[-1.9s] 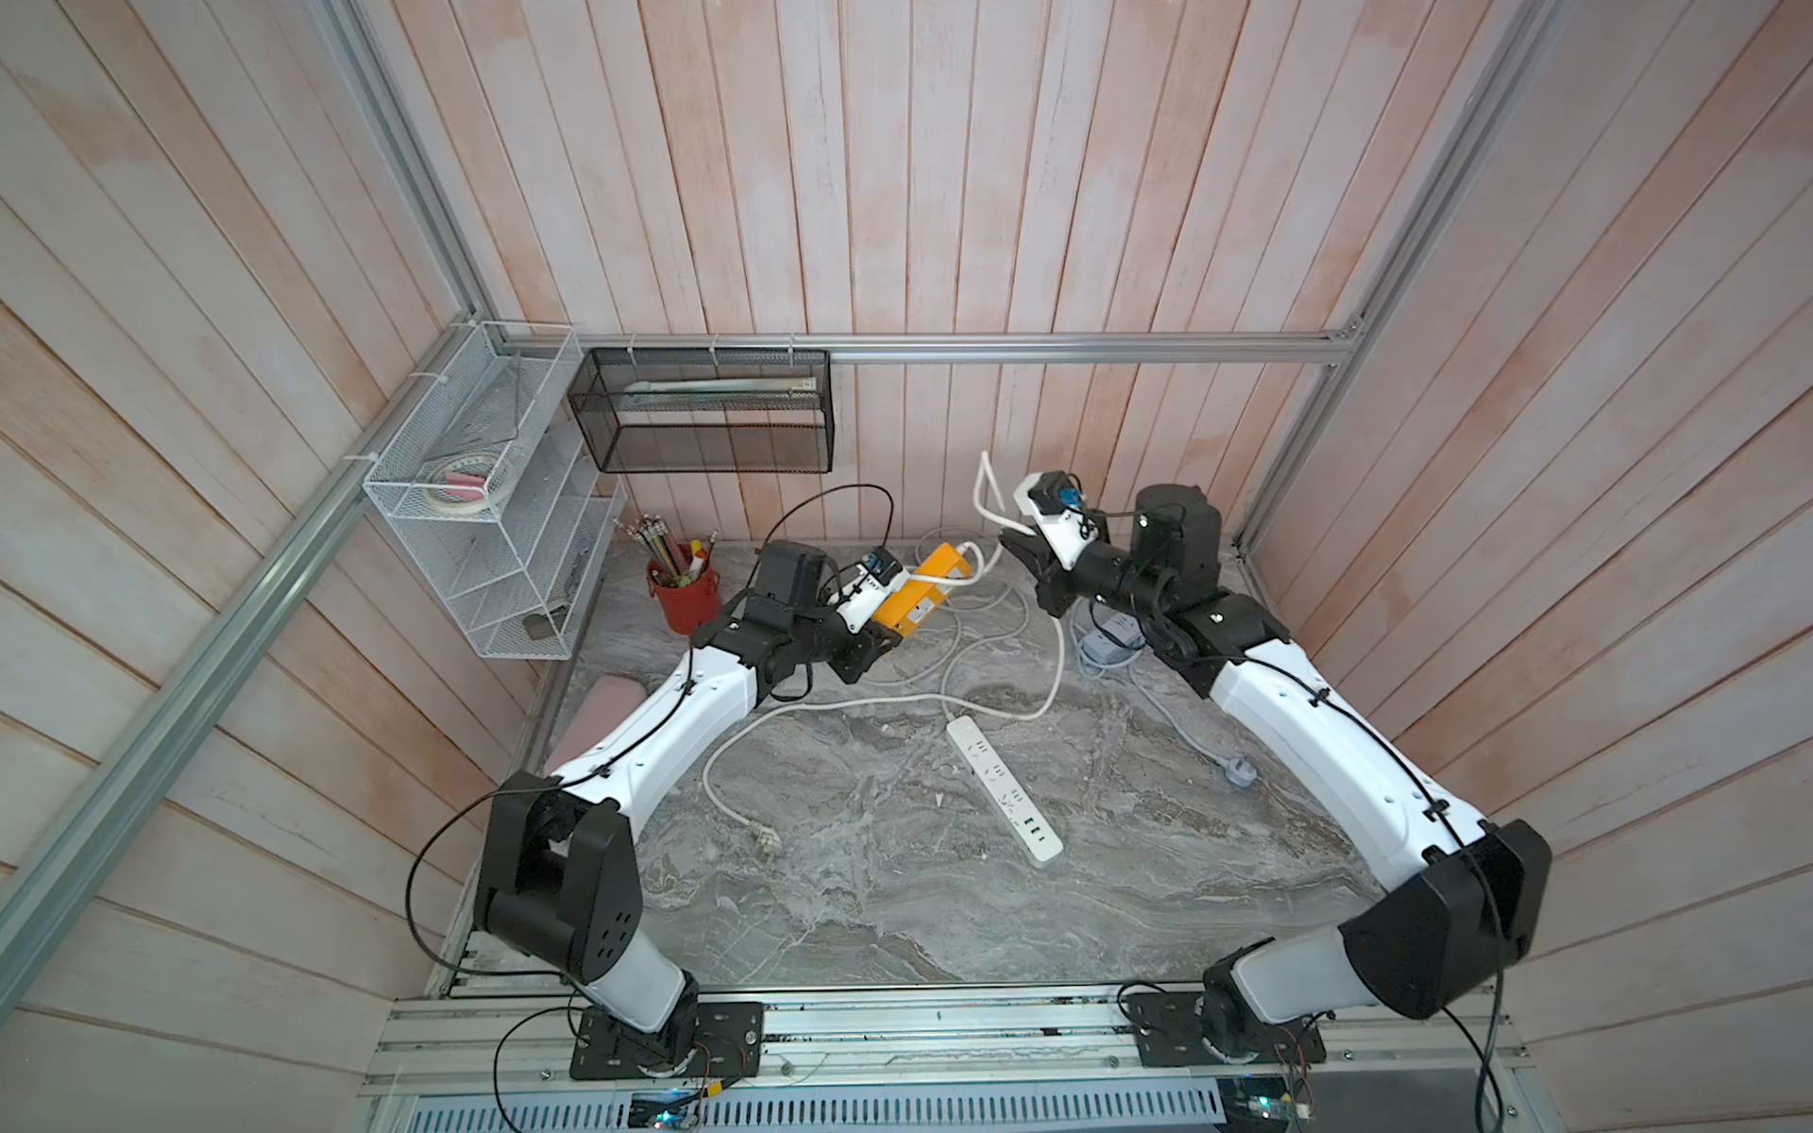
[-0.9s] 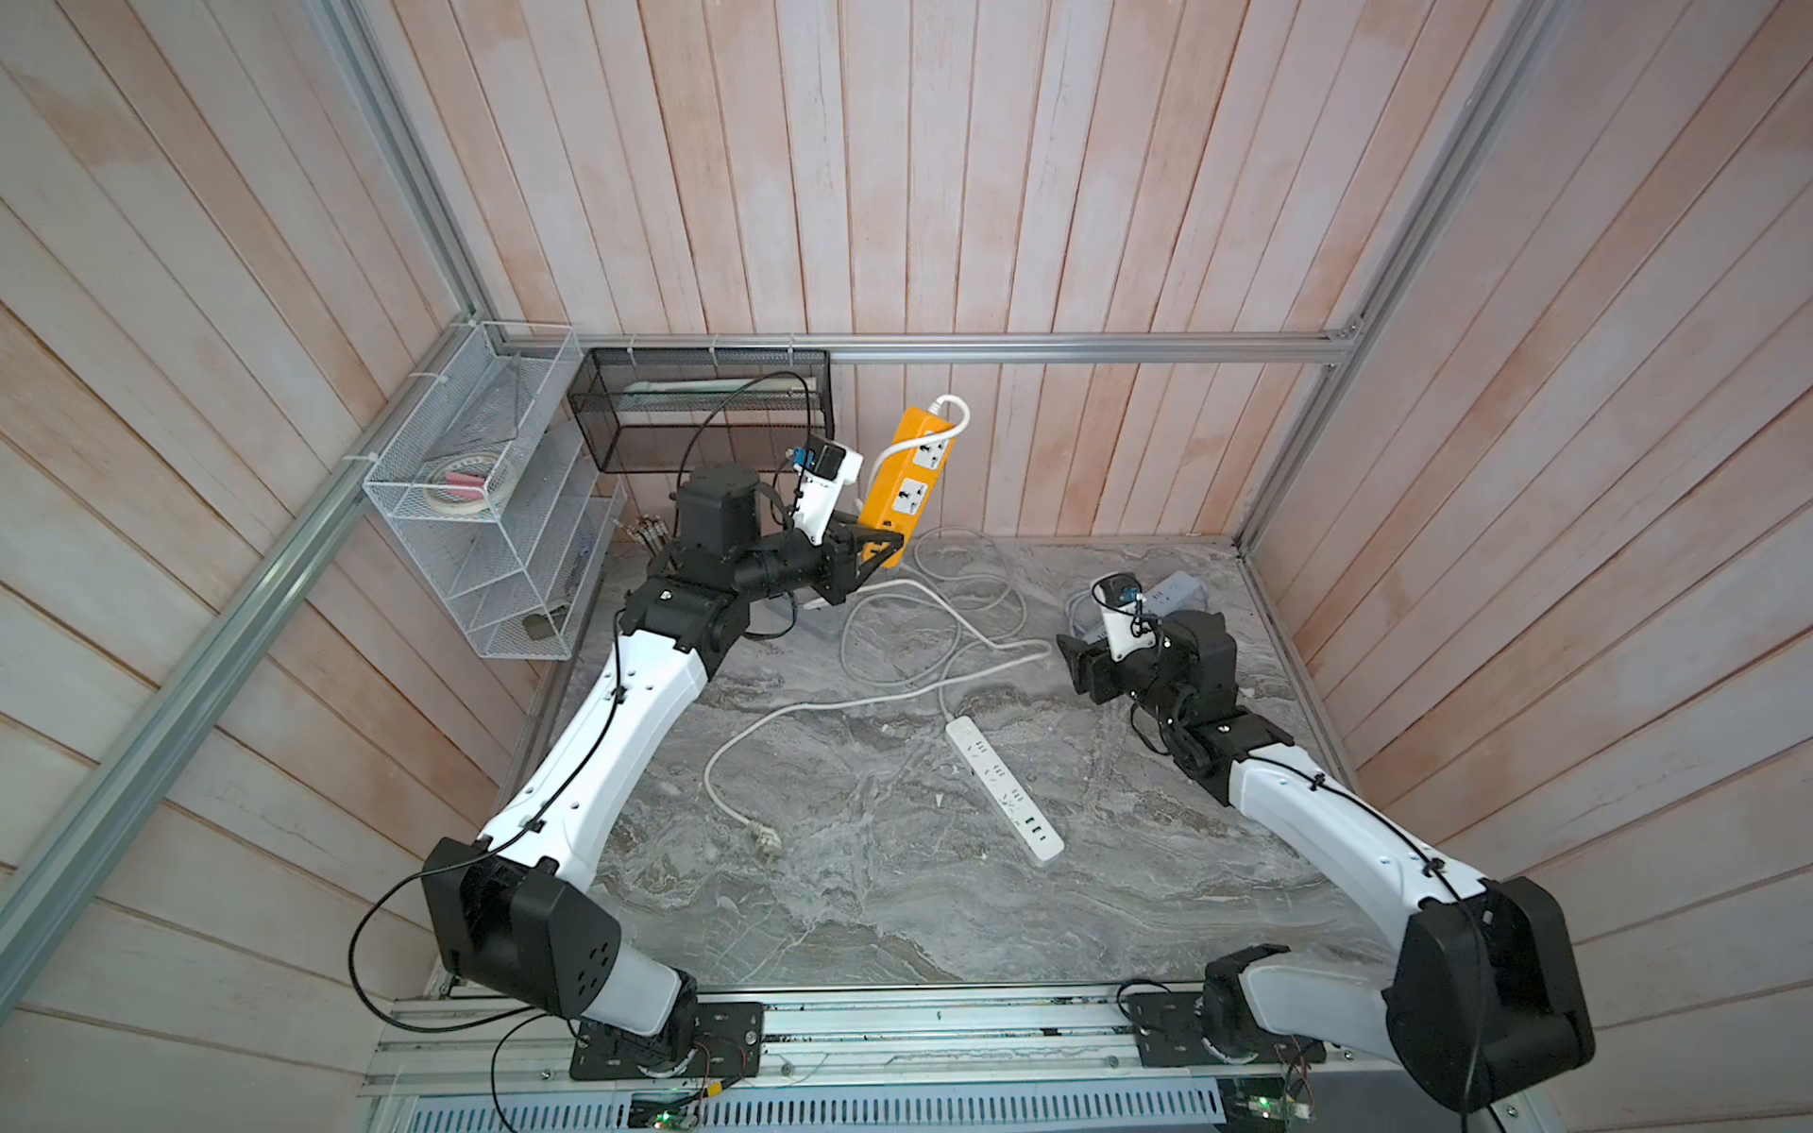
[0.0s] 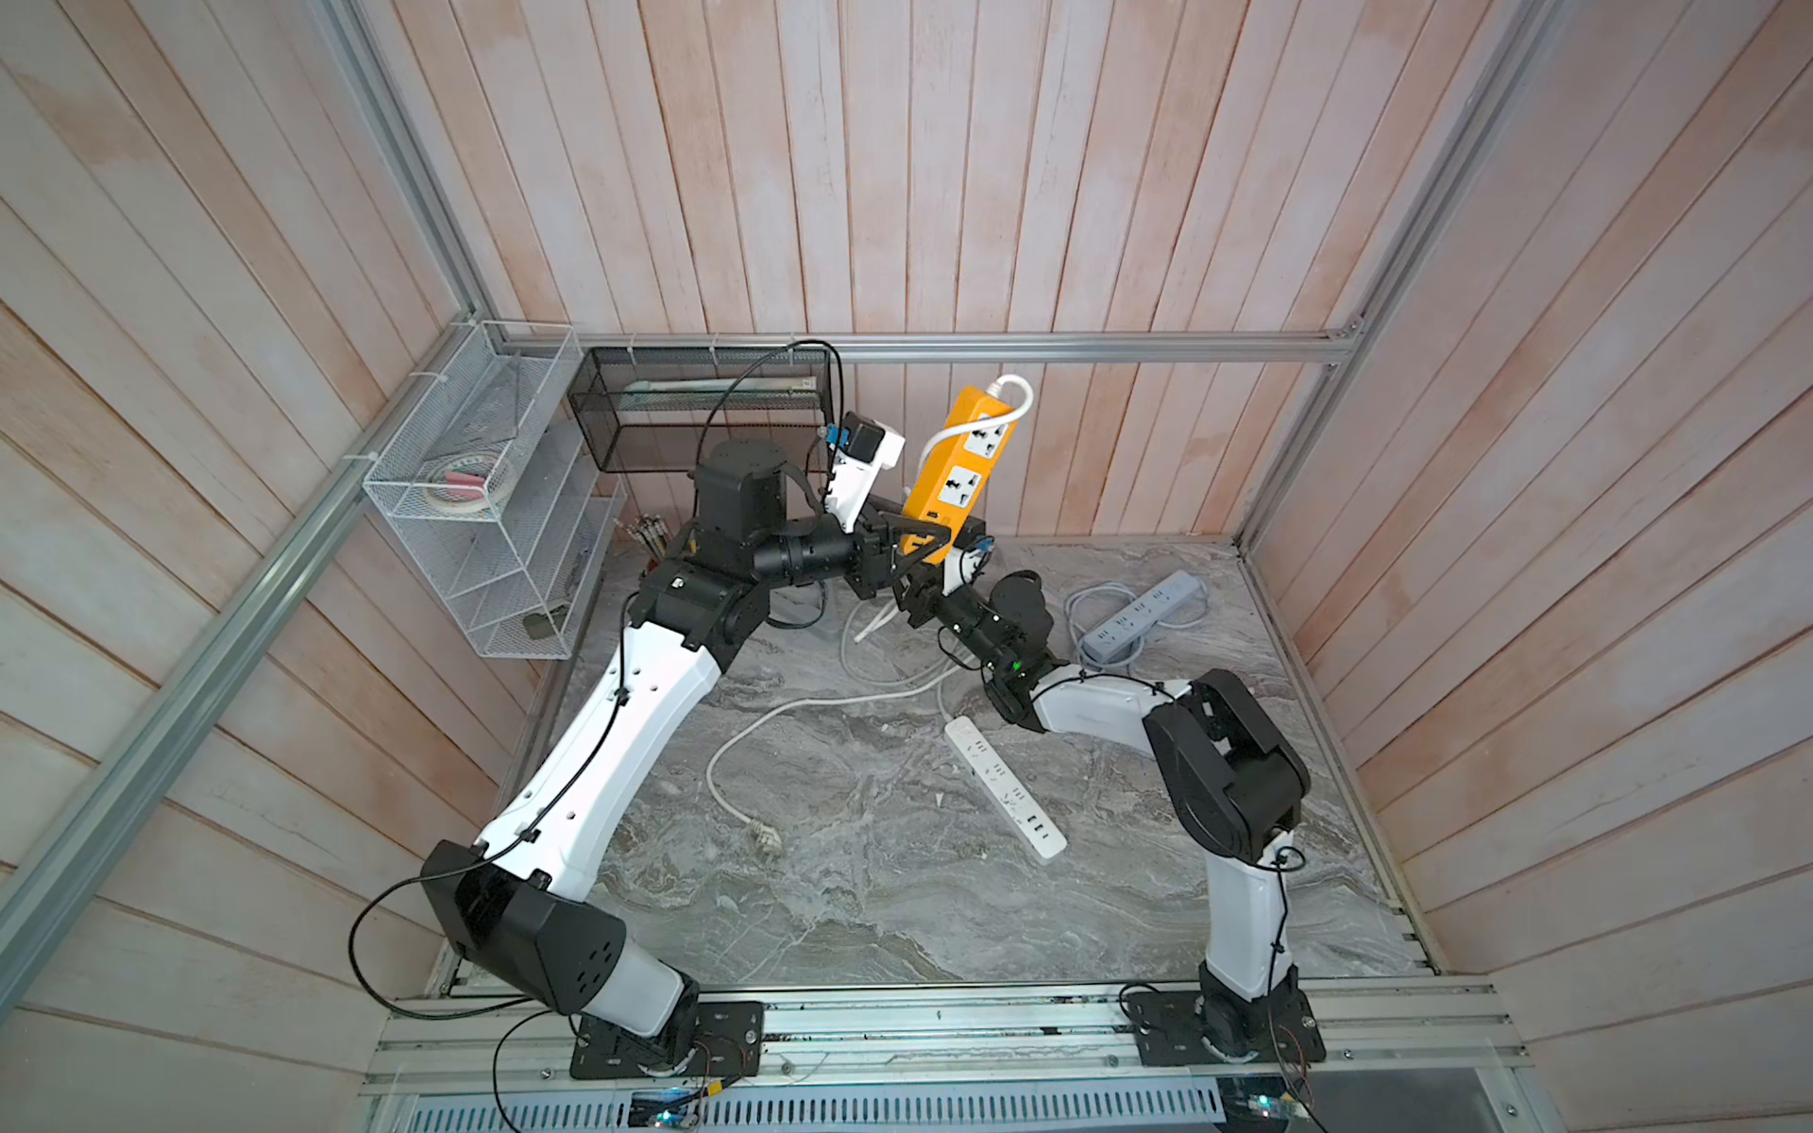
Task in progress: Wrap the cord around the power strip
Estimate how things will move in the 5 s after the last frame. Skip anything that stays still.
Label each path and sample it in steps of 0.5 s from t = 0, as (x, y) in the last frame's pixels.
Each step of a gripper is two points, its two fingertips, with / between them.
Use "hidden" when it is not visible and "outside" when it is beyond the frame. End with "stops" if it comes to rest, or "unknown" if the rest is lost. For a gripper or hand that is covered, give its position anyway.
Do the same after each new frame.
orange power strip: (957, 473) (889, 492) (922, 610) (980, 697) (1006, 656) (1002, 607) (930, 534) (851, 491) (877, 548) (950, 649) (952, 634)
white cord with plug: (878, 640) (876, 646) (885, 691) (948, 689) (970, 669) (953, 670) (926, 633) (921, 607) (916, 640) (969, 658) (1017, 646)
robot's left gripper: (933, 521)/(947, 534) (852, 527)/(871, 539) (886, 637)/(898, 653) (948, 726)/(953, 744) (978, 679)/(983, 702) (975, 635)/(985, 656) (925, 575)/(941, 591) (824, 531)/(843, 540) (831, 570)/(849, 582) (920, 680)/(928, 698) (920, 639)/(929, 661)
robot's right gripper: (881, 552)/(903, 540) (955, 616)/(958, 614) (980, 585)/(982, 582) (994, 571)/(997, 561) (982, 593)/(1002, 565) (982, 605)/(1009, 583) (988, 625)/(995, 621) (1021, 618)/(1024, 617) (991, 616)/(994, 614) (1022, 531)/(1024, 528) (992, 540)/(996, 534)

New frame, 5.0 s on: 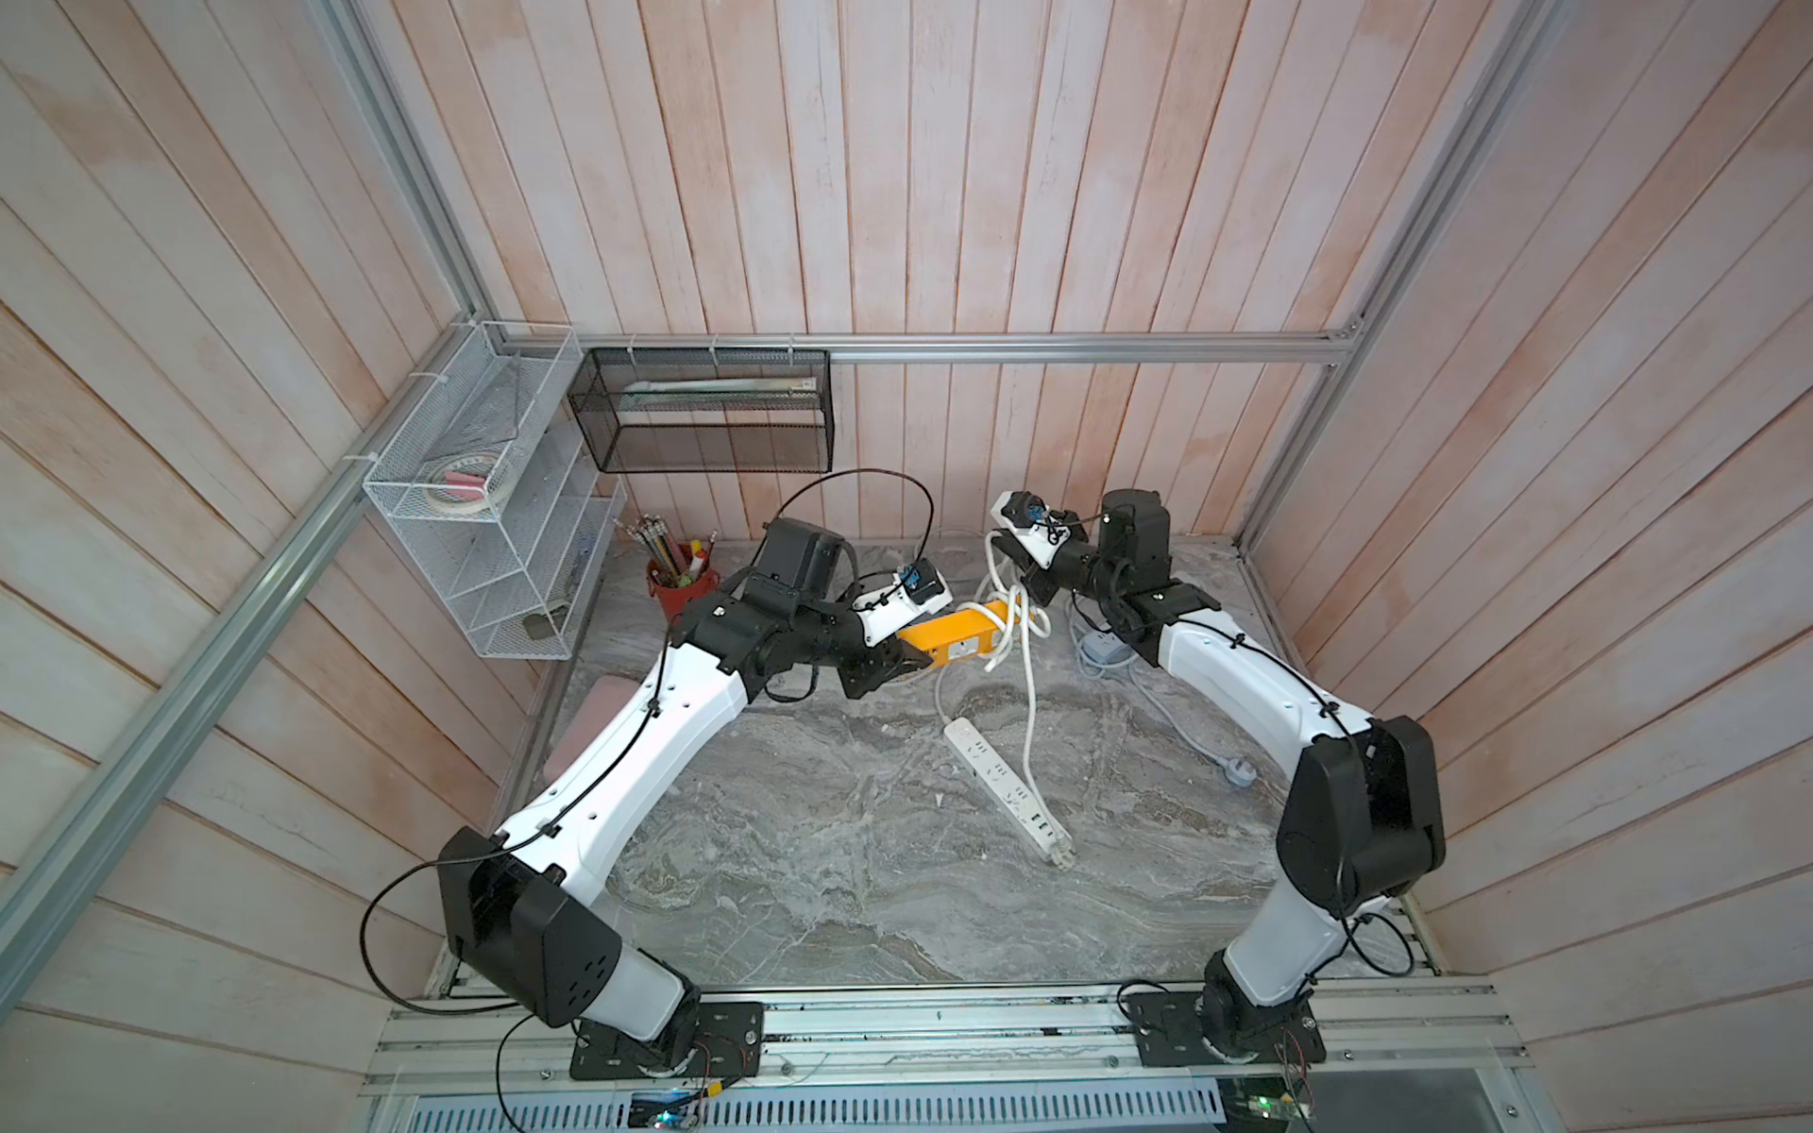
orange power strip: (952, 634) (935, 600) (935, 598) (941, 533) (843, 456) (676, 371) (725, 373) (828, 396) (880, 398) (877, 403) (845, 432)
white cord with plug: (1017, 646) (997, 598) (969, 609) (965, 552) (919, 499) (845, 449) (853, 465) (881, 497) (897, 500) (899, 497) (893, 516)
robot's left gripper: (920, 639)/(929, 661) (904, 612)/(916, 628) (906, 608)/(919, 620) (911, 544)/(924, 554) (825, 470)/(841, 477) (642, 410)/(663, 409) (665, 412)/(687, 412) (802, 428)/(821, 434) (856, 436)/(875, 444) (867, 435)/(885, 443) (853, 450)/(871, 456)
robot's right gripper: (992, 540)/(996, 534) (1033, 513)/(1075, 490) (1029, 596)/(1070, 581) (962, 621)/(999, 608) (962, 569)/(964, 568) (1166, 603)/(1176, 605) (1177, 655)/(1190, 658) (1096, 605)/(1158, 603) (960, 597)/(1012, 575) (863, 572)/(902, 546) (858, 580)/(864, 576)

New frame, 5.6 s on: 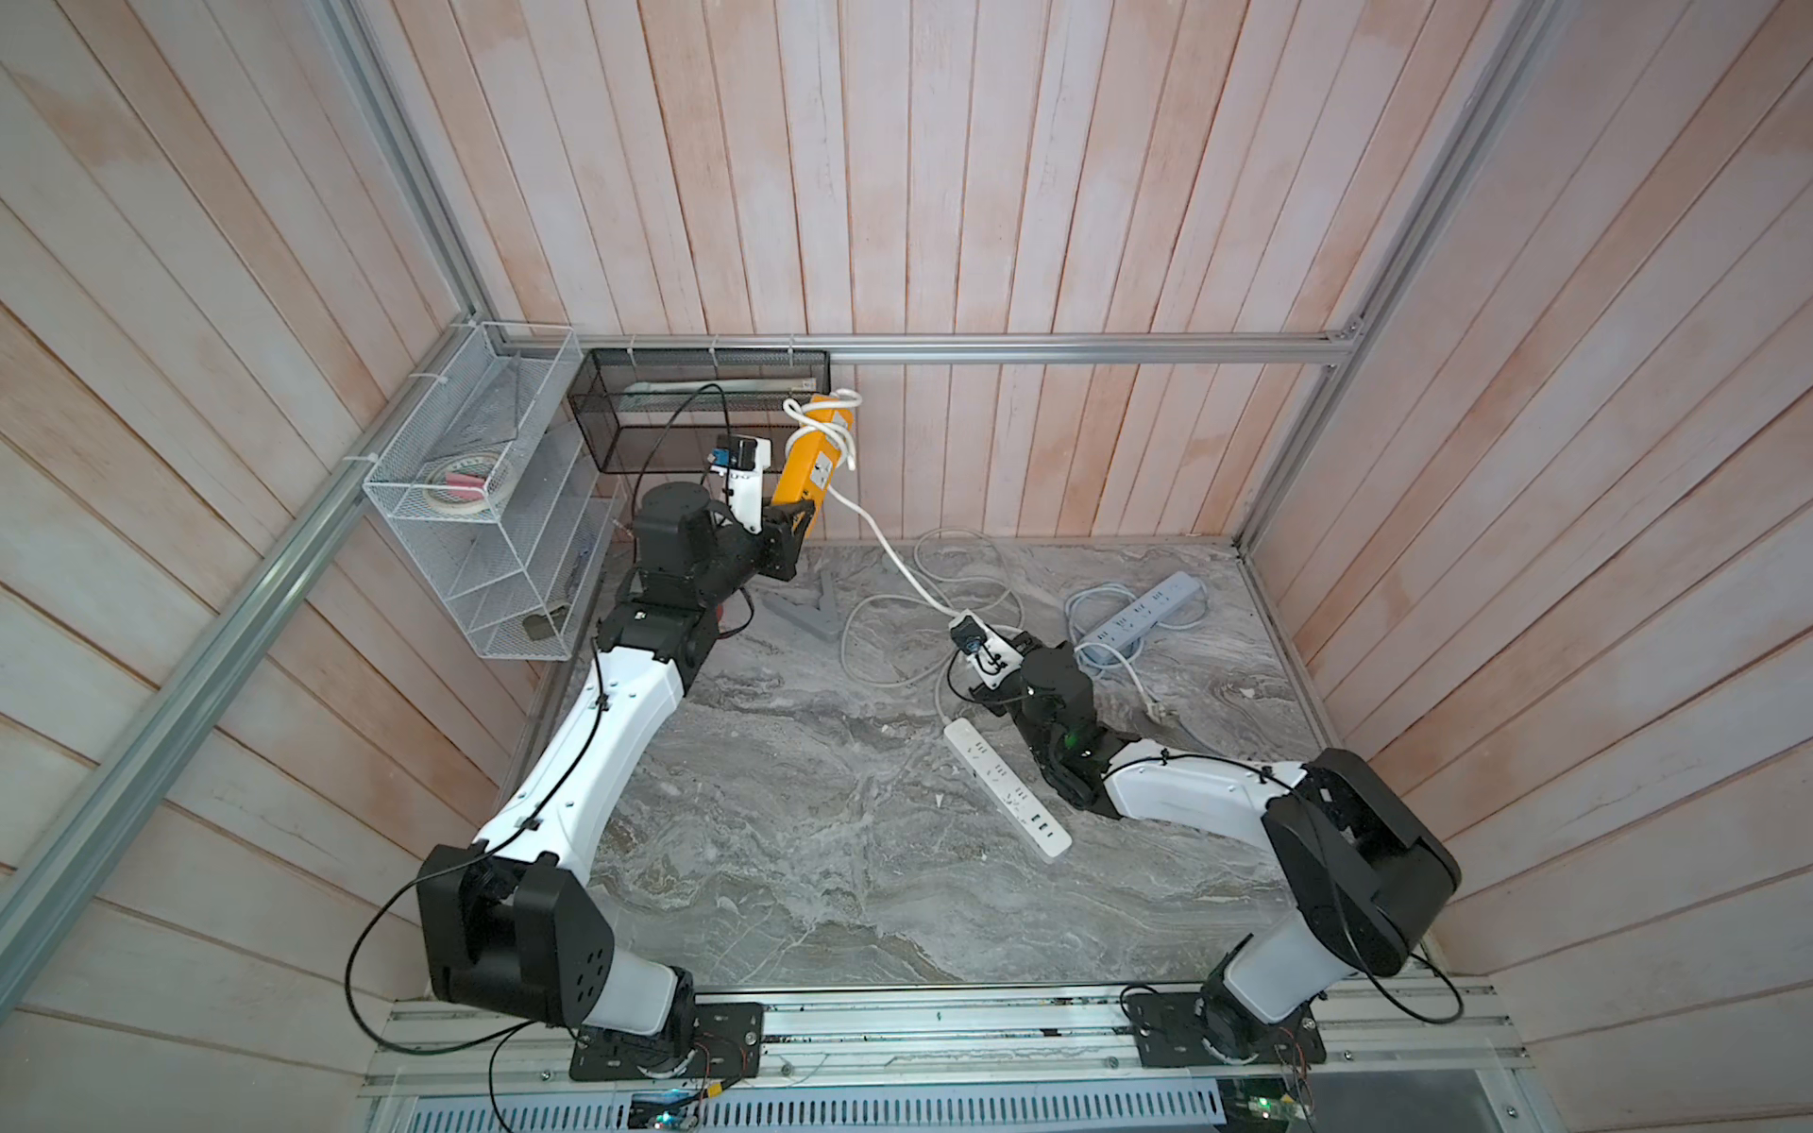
orange power strip: (807, 467) (937, 629) (999, 689) (960, 635) (883, 551) (806, 467) (804, 458) (789, 455) (721, 459) (811, 553) (940, 684)
white cord with plug: (887, 538) (982, 631) (1037, 674) (1001, 641) (922, 580) (843, 519) (818, 499) (809, 495) (812, 517) (906, 590) (1001, 638)
robot's left gripper: (791, 502)/(812, 507) (897, 654)/(910, 667) (961, 698)/(968, 717) (938, 656)/(943, 674) (875, 578)/(886, 594) (758, 487)/(776, 495) (783, 498)/(800, 506) (778, 494)/(796, 501) (676, 498)/(698, 498) (783, 596)/(803, 603) (906, 711)/(917, 727)
robot's right gripper: (985, 630)/(987, 629) (990, 531)/(992, 529) (1008, 560)/(1009, 559) (991, 642)/(1017, 623) (1009, 653)/(1022, 644) (989, 657)/(1024, 640) (829, 614)/(872, 583) (821, 587)/(825, 584) (1017, 613)/(1019, 611) (1073, 574)/(1077, 572) (1081, 471)/(1085, 468)

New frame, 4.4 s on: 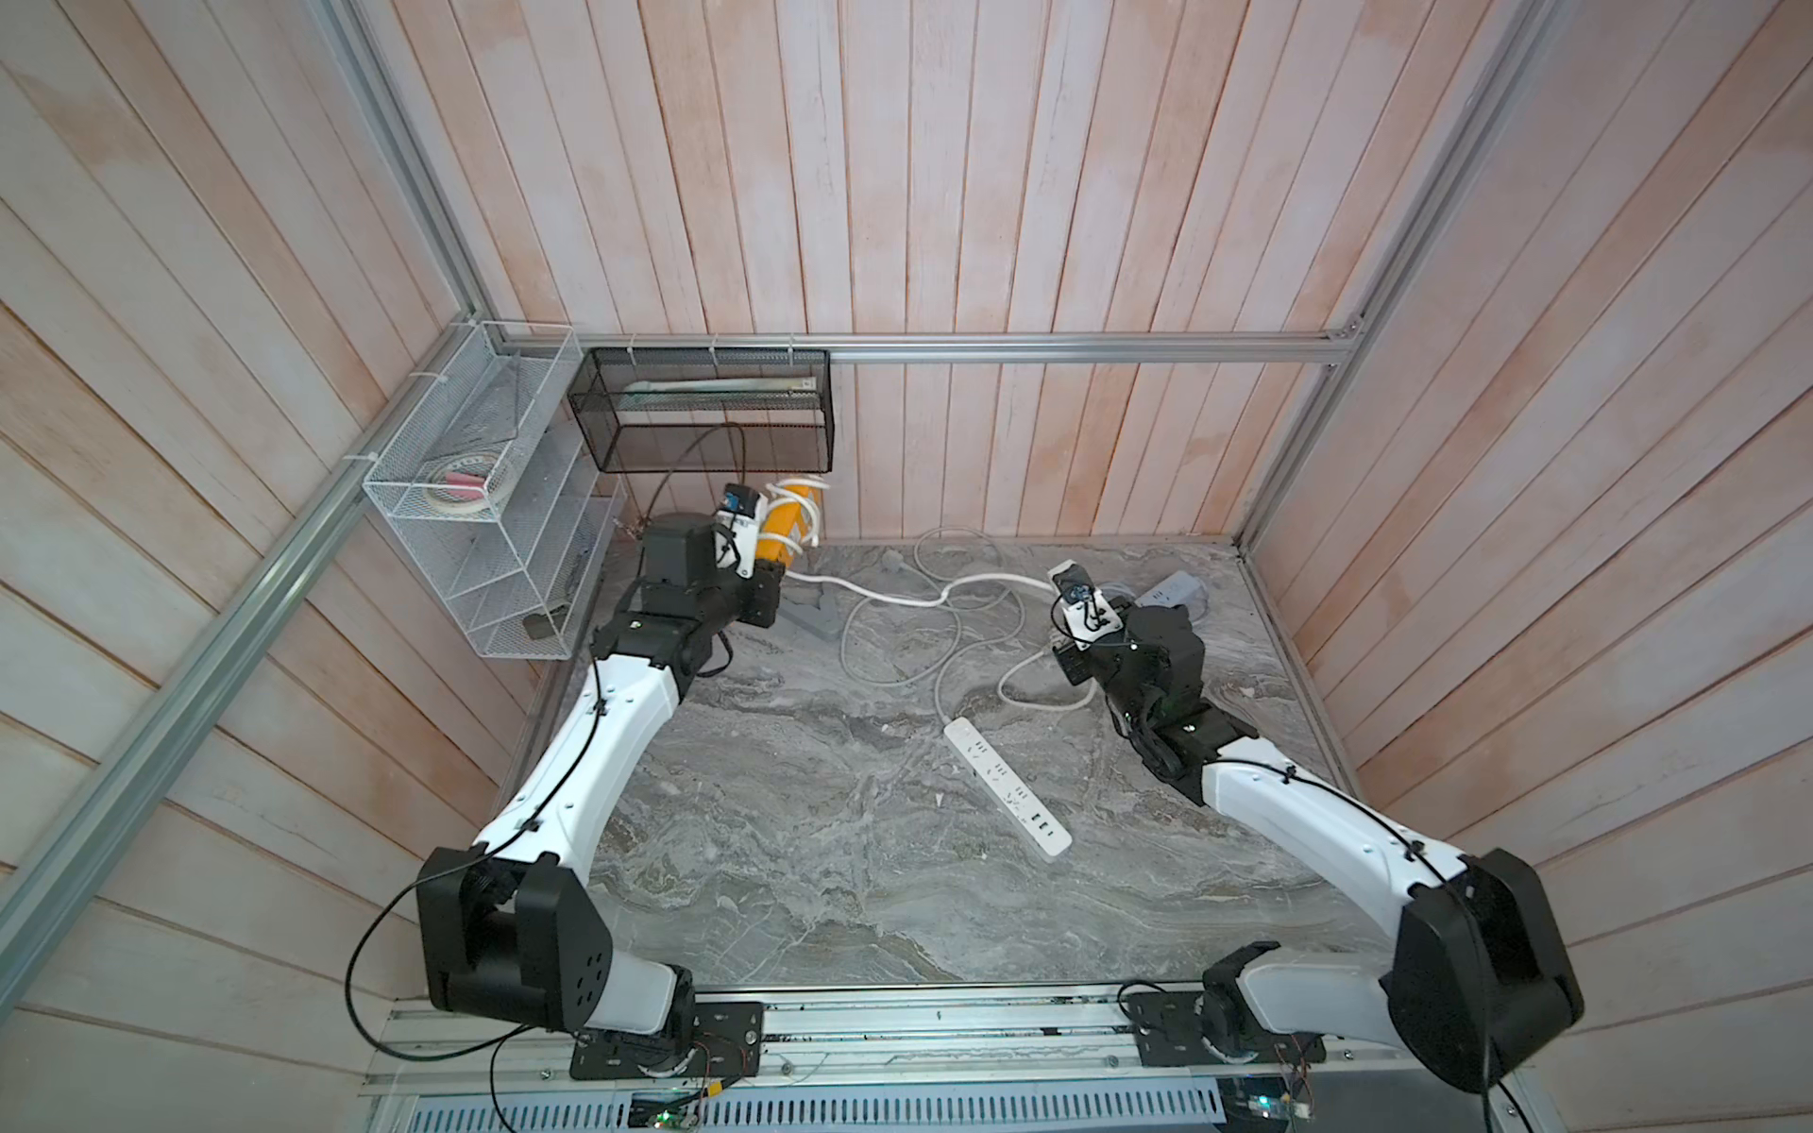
orange power strip: (785, 527) (914, 658) (1010, 731) (984, 640) (906, 538) (875, 558) (916, 617) (972, 671) (974, 636) (972, 604) (931, 543)
white cord with plug: (887, 581) (982, 628) (1049, 659) (1020, 606) (948, 551) (906, 572) (955, 600) (1009, 643) (1011, 612) (1007, 579) (949, 527)
robot's left gripper: (758, 564)/(779, 570) (889, 697)/(902, 712) (976, 746)/(979, 766) (949, 661)/(955, 682) (885, 563)/(903, 576) (840, 587)/(859, 597) (906, 664)/(917, 682) (937, 680)/(943, 702) (940, 656)/(945, 679) (940, 623)/(946, 646) (912, 573)/(925, 590)
robot's right gripper: (1064, 597)/(1067, 595) (1078, 490)/(1082, 488) (1042, 443)/(1044, 441) (998, 520)/(999, 518) (972, 628)/(974, 627) (941, 635)/(944, 633) (948, 570)/(950, 567) (962, 546)/(973, 519) (996, 573)/(1016, 546) (979, 572)/(1000, 550) (912, 611)/(914, 609)

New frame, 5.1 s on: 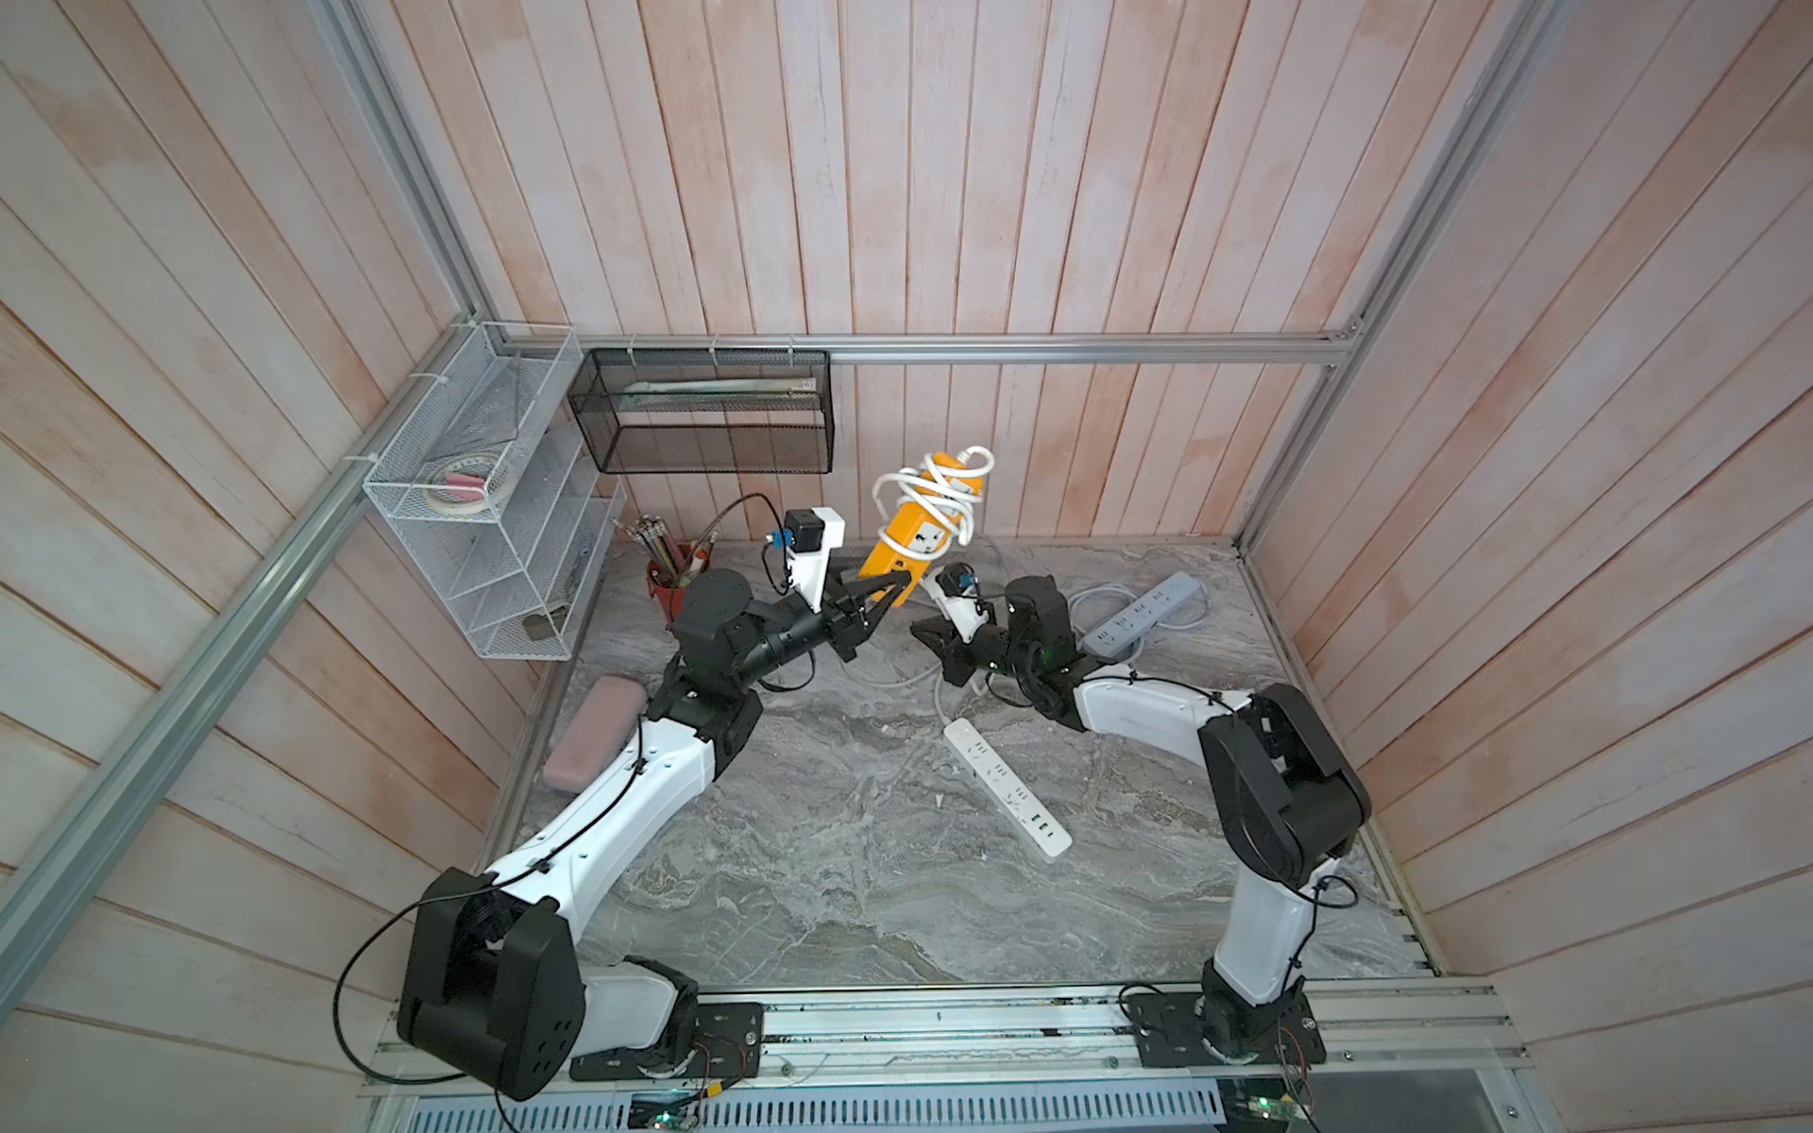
orange power strip: (921, 530) (866, 559) (907, 605) (949, 692) (976, 688) (972, 637) (960, 606) (966, 592) (950, 580) (883, 569) (874, 635)
white cord with plug: (935, 516) (898, 558) (933, 600) (975, 668) (999, 674) (1000, 620) (986, 586) (989, 572) (973, 561) (907, 556) (892, 628)
robot's left gripper: (890, 559)/(905, 573) (823, 568)/(841, 576) (878, 615)/(892, 629) (920, 693)/(928, 711) (935, 704)/(941, 724) (937, 655)/(945, 674) (929, 624)/(940, 641) (931, 615)/(943, 631) (934, 611)/(945, 627) (838, 584)/(856, 593) (846, 662)/(864, 673)
robot's right gripper: (913, 630)/(914, 628) (949, 640)/(951, 638) (949, 577)/(950, 575) (958, 572)/(965, 550) (963, 605)/(974, 581) (1022, 594)/(1048, 578) (949, 644)/(975, 626) (920, 613)/(928, 608) (909, 608)/(917, 602) (952, 650)/(955, 648) (924, 621)/(926, 617)

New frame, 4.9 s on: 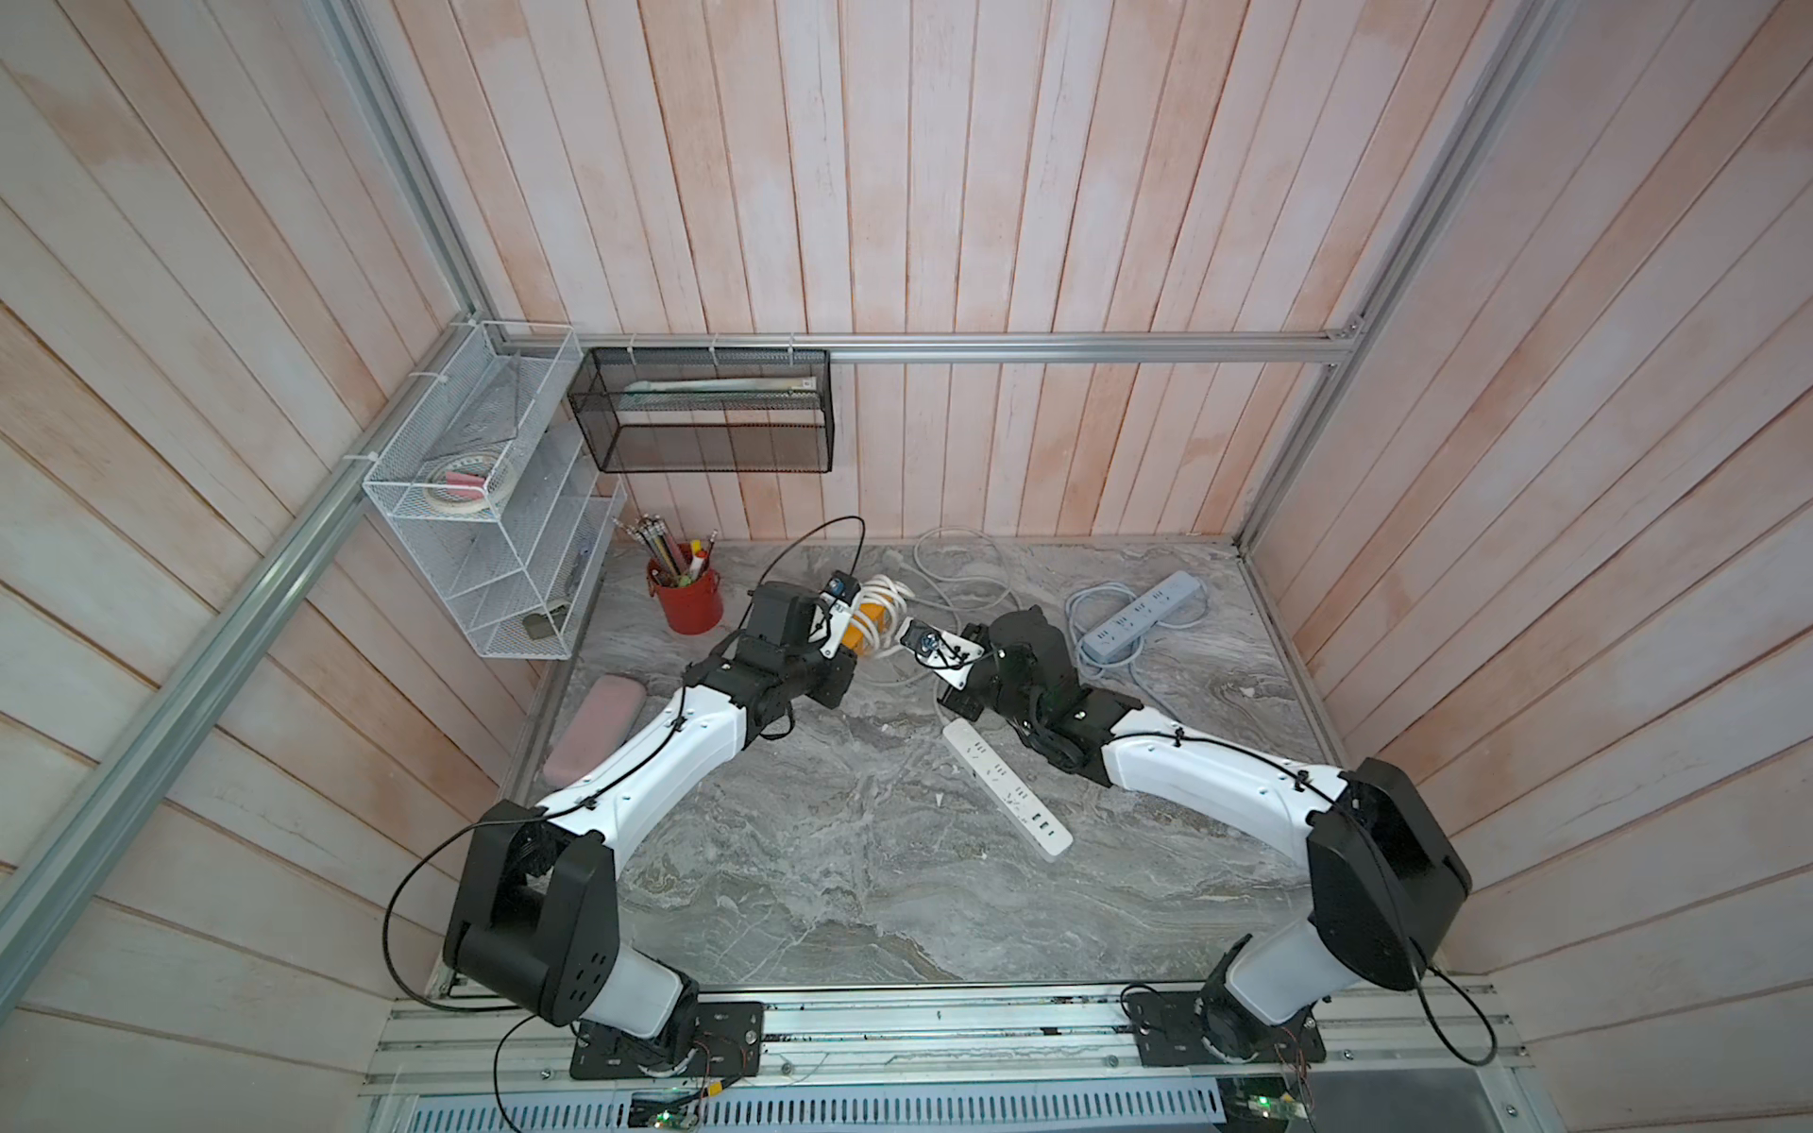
orange power strip: (867, 623) (904, 683) (907, 707) (910, 731) (908, 745) (898, 743) (891, 738) (884, 734) (884, 642) (905, 564) (921, 546)
white cord with plug: (887, 617) (915, 668) (920, 694) (926, 719) (926, 732) (917, 730) (909, 727) (901, 725) (904, 620) (927, 539) (942, 519)
robot's left gripper: (833, 650)/(851, 660) (862, 709)/(879, 722) (879, 746)/(896, 760) (886, 751)/(903, 764) (880, 770)/(898, 781) (878, 767)/(896, 776) (875, 768)/(893, 778) (859, 752)/(878, 761) (863, 667)/(881, 672) (881, 583)/(899, 588) (899, 572)/(915, 576)
robot's right gripper: (926, 646)/(928, 643) (898, 638)/(900, 636) (910, 676)/(917, 671) (881, 679)/(898, 654) (899, 630)/(930, 606) (899, 674)/(947, 688) (891, 694)/(937, 725) (874, 690)/(917, 718) (969, 561)/(1013, 582) (989, 649)/(1020, 649) (918, 607)/(956, 593)

